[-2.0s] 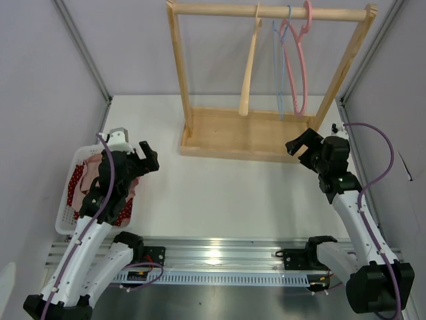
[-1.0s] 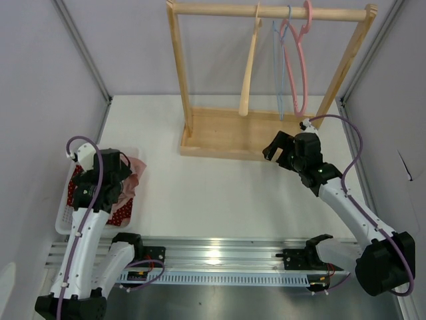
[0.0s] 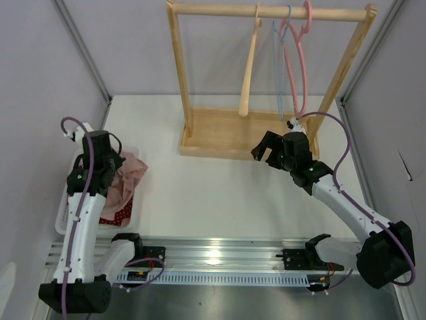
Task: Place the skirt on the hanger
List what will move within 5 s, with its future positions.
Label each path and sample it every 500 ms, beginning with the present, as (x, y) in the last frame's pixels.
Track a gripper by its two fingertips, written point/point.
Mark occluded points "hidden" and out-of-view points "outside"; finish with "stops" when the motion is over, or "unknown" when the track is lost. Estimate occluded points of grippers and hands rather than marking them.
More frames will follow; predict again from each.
pink ruffled skirt: (116, 183) (160, 143) (199, 166) (205, 159) (204, 157) (204, 157) (204, 157) (210, 157) (220, 150) (222, 155) (228, 159)
robot's left gripper: (114, 159)/(114, 159) (163, 131)/(163, 131) (197, 137)/(197, 137) (200, 147)/(217, 147) (168, 127)/(187, 125) (163, 143)/(182, 141) (163, 150)/(182, 149) (179, 169)/(188, 170) (200, 175)/(210, 178) (215, 186)/(221, 188) (214, 178)/(220, 179)
robot's right gripper: (253, 151)/(272, 158) (253, 143)/(273, 150) (257, 142)/(278, 148) (248, 157)/(269, 159) (207, 205)/(222, 199) (191, 196)/(207, 194) (195, 186)/(200, 187) (208, 169)/(208, 169) (218, 157)/(218, 157) (222, 145)/(222, 145) (230, 144)/(230, 144)

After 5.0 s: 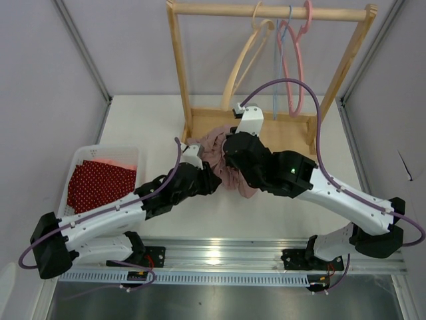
pink ruffled skirt: (228, 159) (230, 161) (232, 163) (232, 163) (232, 163) (232, 163) (232, 165) (235, 176) (225, 191) (238, 191) (237, 191)
robot's left gripper: (214, 179)/(220, 180) (226, 178)/(233, 178) (226, 190)/(234, 190) (222, 189)/(231, 188) (221, 183)/(229, 181) (224, 183)/(231, 182) (231, 183)/(231, 183) (203, 180)/(203, 180) (197, 155)/(197, 155) (205, 181)/(205, 181) (204, 166)/(215, 169)
robot's right gripper: (229, 144)/(229, 144) (233, 144)/(233, 144) (232, 144)/(232, 144) (232, 141)/(232, 141) (233, 143)/(233, 143) (233, 143)/(233, 143) (235, 144)/(235, 144) (265, 145)/(265, 145) (269, 161)/(269, 161) (265, 183)/(277, 188) (262, 169)/(275, 175)

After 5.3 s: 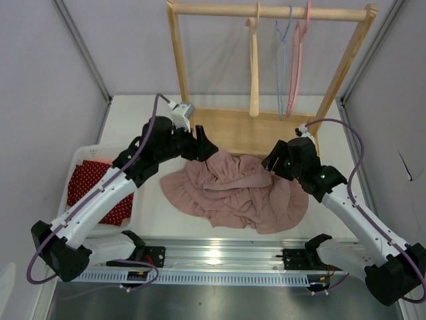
beige hanger: (254, 63) (254, 63) (255, 63) (253, 63) (252, 62) (251, 61) (249, 60) (246, 60) (237, 61) (220, 89) (205, 139)
robot's left gripper: (203, 145)/(217, 149) (216, 53)/(245, 53) (235, 52)/(265, 54) (240, 59)/(264, 63) (243, 60)/(253, 62) (243, 54)/(247, 55) (242, 52)/(246, 52) (241, 50)/(245, 51) (234, 55)/(238, 56) (210, 75)/(214, 77) (177, 141)/(181, 143)
robot's right gripper: (263, 162)/(276, 168) (268, 162)/(281, 167) (272, 165)/(285, 170) (272, 167)/(285, 172) (273, 166)/(286, 172) (275, 166)/(288, 171) (275, 167)/(288, 172) (275, 167)/(288, 172) (275, 168)/(288, 173) (276, 170)/(289, 174) (262, 188)/(275, 188)

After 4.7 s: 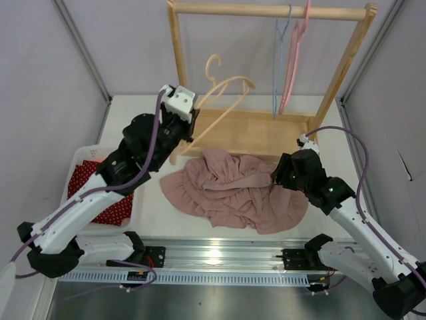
beige hanger: (210, 112) (201, 160) (193, 192) (187, 189) (184, 189) (189, 185) (194, 184) (198, 181) (203, 182) (210, 181) (215, 184)
robot's left gripper: (195, 107)/(198, 109) (174, 161)/(177, 163) (173, 183)/(175, 185) (169, 181)/(171, 183) (168, 181)/(171, 184) (174, 177)/(176, 180) (180, 176)/(182, 178) (183, 173)/(186, 175) (186, 175)/(189, 177) (194, 177)/(197, 179) (199, 177)/(202, 180)
robot's right gripper: (273, 175)/(285, 178) (268, 191)/(276, 191) (267, 190)/(276, 190) (264, 180)/(273, 181) (263, 179)/(272, 180) (260, 177)/(269, 178) (258, 176)/(267, 176) (255, 175)/(264, 175) (259, 175)/(262, 175) (260, 171)/(260, 171) (260, 179)/(260, 179)

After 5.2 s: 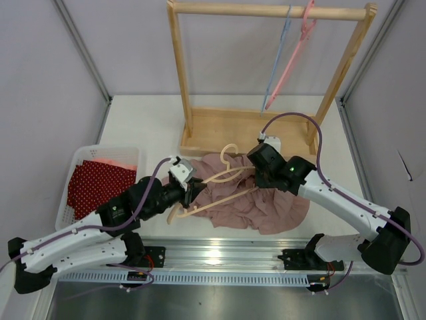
pink ruffled skirt: (242, 193) (244, 196) (245, 196) (246, 195) (247, 195) (248, 195) (247, 195) (248, 196) (250, 199) (252, 202) (253, 204)
beige hanger: (217, 185) (227, 187) (234, 187) (236, 189) (238, 191) (240, 191) (240, 192) (241, 193) (242, 191) (243, 188) (244, 187)
robot's left gripper: (204, 181)/(206, 184) (219, 184)/(222, 187) (227, 185)/(229, 187) (226, 187)/(228, 190) (226, 188)/(228, 190) (226, 189)/(228, 191) (226, 190)/(227, 192) (227, 188)/(229, 190) (227, 186)/(229, 187) (203, 164)/(218, 170) (193, 192)/(203, 195)
robot's right gripper: (260, 180)/(260, 180) (253, 184)/(253, 184) (254, 191)/(255, 191) (248, 185)/(260, 183) (239, 166)/(250, 163) (237, 173)/(247, 168) (237, 175)/(248, 169) (239, 172)/(245, 169) (241, 171)/(246, 168) (245, 170)/(249, 168) (248, 168)/(251, 167)

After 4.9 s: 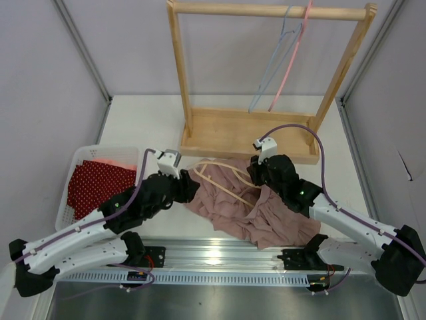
pink ruffled skirt: (254, 204) (251, 204) (250, 204) (250, 204) (250, 203) (248, 203) (244, 204) (241, 205) (238, 204) (235, 203) (234, 203)
robot's left gripper: (189, 182)/(199, 184) (206, 202)/(218, 208) (210, 197)/(221, 203) (212, 197)/(221, 201) (212, 184)/(212, 184) (202, 169)/(202, 169) (198, 169)/(198, 169) (196, 161)/(196, 161) (193, 158)/(193, 158) (190, 152)/(190, 152) (189, 153)/(189, 153)
robot's right gripper: (248, 168)/(251, 167) (249, 169)/(251, 168) (250, 169)/(252, 168) (251, 168)/(253, 168) (252, 168)/(254, 167) (253, 167)/(255, 166) (253, 170)/(255, 169) (253, 174)/(255, 173) (253, 176)/(255, 175) stops

